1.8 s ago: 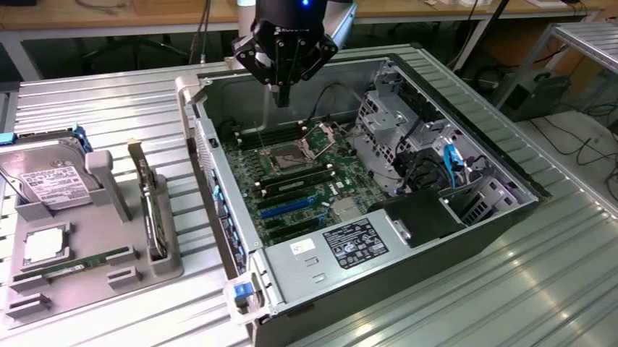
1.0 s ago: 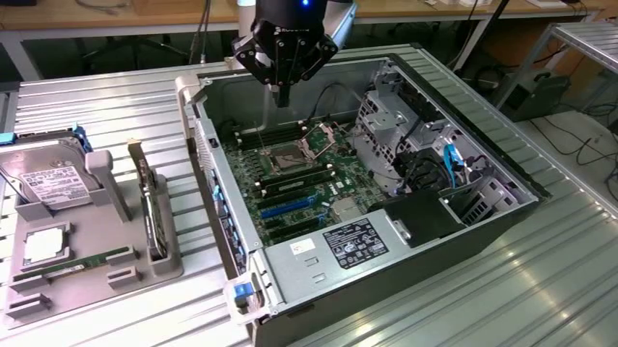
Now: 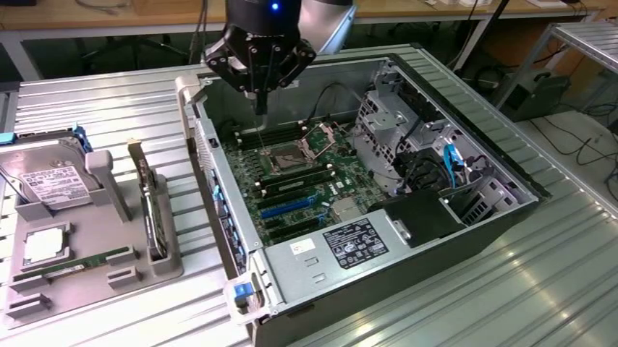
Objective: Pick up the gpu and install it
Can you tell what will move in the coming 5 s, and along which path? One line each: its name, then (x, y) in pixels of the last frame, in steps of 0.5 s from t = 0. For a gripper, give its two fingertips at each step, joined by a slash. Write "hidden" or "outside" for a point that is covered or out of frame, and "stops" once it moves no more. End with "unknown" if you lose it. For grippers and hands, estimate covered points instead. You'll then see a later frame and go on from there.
gripper: (321, 108)/(321, 108) (307, 112)/(307, 112) (295, 116)/(294, 116) (278, 122)/(278, 122) (250, 130)/(250, 130) (222, 139)/(221, 139) (203, 140)/(202, 140) (200, 143)/(200, 143) (200, 143)/(200, 143) (200, 143)/(200, 143) (206, 142)/(194, 143)

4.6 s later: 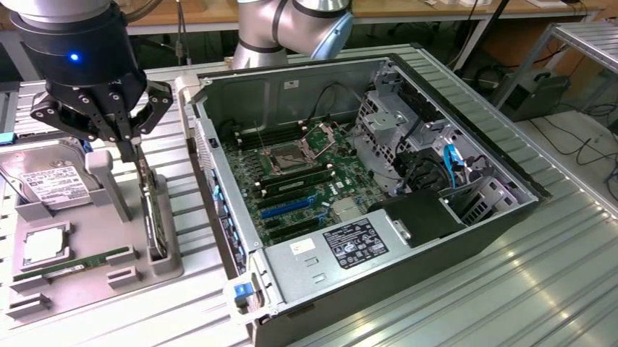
gripper: (200, 143)/(200, 143) (207, 142)/(192, 143) (211, 144)/(186, 146) (208, 151)/(184, 153) (210, 157)/(186, 159) (213, 164)/(190, 166) (216, 171)/(193, 173) (217, 176)/(194, 179) (218, 182)/(195, 184) (218, 186)/(196, 189) (217, 191)/(195, 193)

